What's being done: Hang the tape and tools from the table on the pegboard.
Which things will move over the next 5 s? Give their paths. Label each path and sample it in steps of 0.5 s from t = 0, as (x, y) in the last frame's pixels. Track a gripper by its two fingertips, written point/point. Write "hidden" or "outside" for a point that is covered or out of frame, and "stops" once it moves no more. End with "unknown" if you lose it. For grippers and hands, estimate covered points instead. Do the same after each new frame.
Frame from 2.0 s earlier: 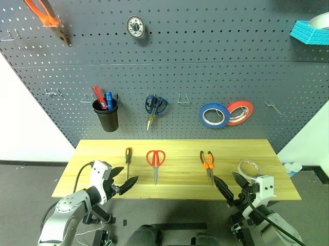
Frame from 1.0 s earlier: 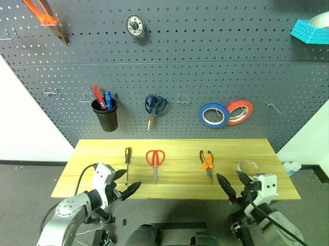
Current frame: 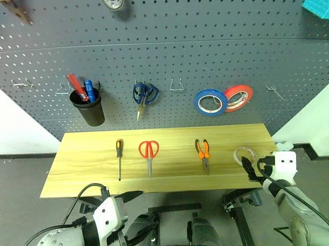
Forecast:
white tape roll: (245, 156) (245, 150) (246, 150) (246, 149) (246, 149) (246, 149) (246, 149) (246, 149) (245, 149) stops
orange and black pliers: (204, 155) (202, 150) (203, 148) stops
red-handled scissors: (149, 155) (146, 151) (147, 149) stops
left gripper: (143, 192)/(159, 222) (135, 150)/(148, 170) (135, 143)/(146, 161) (136, 142)/(148, 160) (138, 141)/(149, 159) (139, 141)/(151, 160) (139, 143)/(151, 162) (139, 145)/(151, 163) (139, 143)/(151, 163) (140, 142)/(151, 162) (140, 140)/(152, 160)
right gripper: (242, 156)/(267, 156) (240, 151)/(264, 151) (238, 149)/(261, 148) (234, 148)/(257, 147) (230, 147)/(253, 146) (225, 150)/(248, 148) (222, 153)/(245, 151) (221, 152)/(244, 150) (225, 151)/(240, 149) (229, 150)/(237, 149) (232, 148)/(236, 147)

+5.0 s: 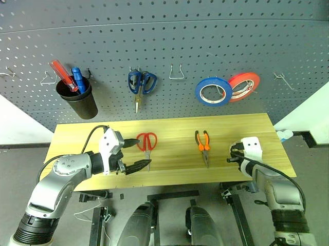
white tape roll: (243, 150) (267, 144) (294, 125) (303, 101) (294, 93) (286, 93) (279, 90) stops
left gripper: (140, 140)/(152, 160) (141, 139)/(153, 159) (142, 136)/(154, 156) (144, 134)/(156, 153) (142, 134)/(154, 152) (141, 134)/(154, 153) (141, 133)/(154, 152) (140, 133)/(153, 153) (137, 138)/(150, 157) (130, 147)/(144, 165) (129, 146)/(144, 165)
right gripper: (232, 148)/(236, 147) (254, 145)/(258, 144) (276, 126)/(281, 125) (284, 101)/(289, 100) (275, 94)/(280, 93) (270, 94)/(275, 93) (263, 92)/(268, 91) (255, 95)/(276, 95) (245, 106)/(272, 105) (232, 121)/(259, 119) (219, 132)/(244, 128)

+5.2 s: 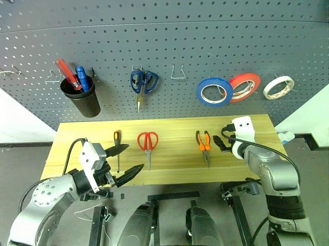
white tape roll: (279, 88) (278, 88) (279, 87) (279, 85) (278, 82) (278, 79) (284, 78) stops
orange and black pliers: (204, 147) (204, 147) (204, 147) (203, 146) (203, 144) (203, 143) (203, 142) (203, 142) (204, 143) (205, 145) (199, 154)
left gripper: (129, 145)/(144, 165) (128, 148)/(144, 167) (127, 151)/(143, 170) (126, 152)/(143, 171) (126, 153)/(143, 172) (126, 154)/(143, 173) (126, 154)/(144, 173) (127, 154)/(145, 173) (128, 153)/(145, 172) (129, 151)/(146, 170) (130, 145)/(147, 163)
right gripper: (213, 136)/(238, 132) (195, 135)/(218, 132) (189, 136)/(211, 133) (189, 138)/(211, 136) (191, 140)/(213, 138) (193, 142)/(214, 140) (194, 142)/(214, 140) (195, 143)/(212, 141) (198, 145)/(210, 143) (201, 147)/(208, 145) (194, 158)/(203, 153)

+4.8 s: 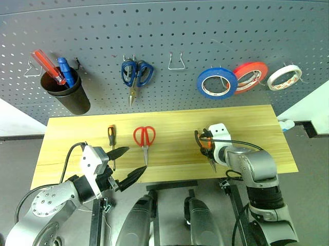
white tape roll: (284, 77) (286, 78) (284, 79) (280, 80) (276, 82) (275, 82) (273, 81) (272, 81) (268, 81) stops
orange and black pliers: (207, 148) (189, 145) (181, 118) (182, 92) (183, 67) (182, 55) (180, 49) (178, 42) (178, 39) (179, 38) (178, 24)
left gripper: (130, 148)/(147, 166) (130, 142)/(147, 161) (131, 140)/(147, 158) (132, 139)/(148, 157) (132, 138)/(148, 156) (132, 136)/(149, 154) (130, 133)/(148, 150) (127, 129)/(147, 145) (123, 125)/(145, 140) (117, 121)/(141, 134) (114, 119)/(138, 131)
right gripper: (202, 150)/(210, 148) (184, 151)/(195, 144) (175, 126)/(187, 119) (174, 100)/(187, 96) (174, 75)/(186, 73) (172, 63)/(184, 62) (170, 56)/(183, 55) (168, 48)/(181, 48) (167, 45)/(181, 45) (170, 44)/(184, 44) (167, 30)/(182, 30)

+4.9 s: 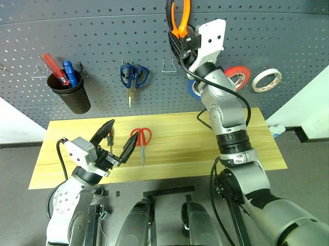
white tape roll: (267, 80) (267, 80) (269, 80) (268, 80) (269, 79) (271, 79) (269, 78) (268, 79) (268, 80) (264, 89) (262, 93)
orange and black pliers: (179, 26) (173, 16) (174, 21) (173, 26) (171, 32) (172, 38) (169, 57) (169, 62) (170, 63) (172, 72) (173, 77)
red-handled scissors: (141, 142) (141, 142) (141, 142) (141, 142) (141, 142) (141, 142) (141, 142) (141, 143) (141, 143) (144, 148) (145, 150)
left gripper: (115, 119)/(139, 131) (114, 119)/(137, 131) (112, 119)/(137, 132) (111, 120)/(136, 133) (110, 121)/(135, 134) (110, 121)/(135, 134) (109, 120)/(134, 133) (111, 118)/(137, 130) (115, 115)/(140, 127) (116, 115)/(140, 126) (119, 126)/(140, 133)
right gripper: (169, 32)/(183, 32) (162, 22)/(177, 23) (162, 24)/(177, 26) (162, 29)/(177, 31) (161, 35)/(176, 35) (160, 37)/(178, 37) (154, 39)/(180, 34) (157, 45)/(185, 38) (165, 54)/(192, 44) (189, 73)/(215, 58) (189, 112)/(206, 91)

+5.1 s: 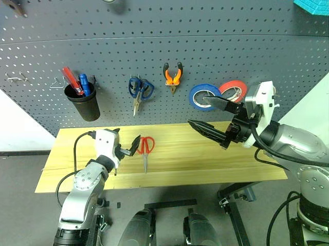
red-handled scissors: (145, 150) (146, 150) (146, 150) (146, 150) (146, 150) (145, 151) (144, 151) (145, 151) (147, 150) (149, 149) (153, 147)
left gripper: (120, 129)/(140, 135) (125, 147)/(147, 150) (131, 154)/(154, 154) (129, 157)/(152, 157) (134, 156)/(156, 155) (133, 156)/(155, 155) (133, 157)/(152, 156) (138, 157)/(150, 156) (143, 157)/(147, 157) (145, 156)/(148, 157) (149, 154)/(151, 155)
right gripper: (188, 120)/(203, 98) (185, 123)/(200, 102) (184, 122)/(200, 102) (185, 122)/(202, 103) (186, 122)/(204, 103) (187, 124)/(206, 104) (189, 124)/(208, 105) (189, 122)/(208, 104) (190, 121)/(209, 103) stops

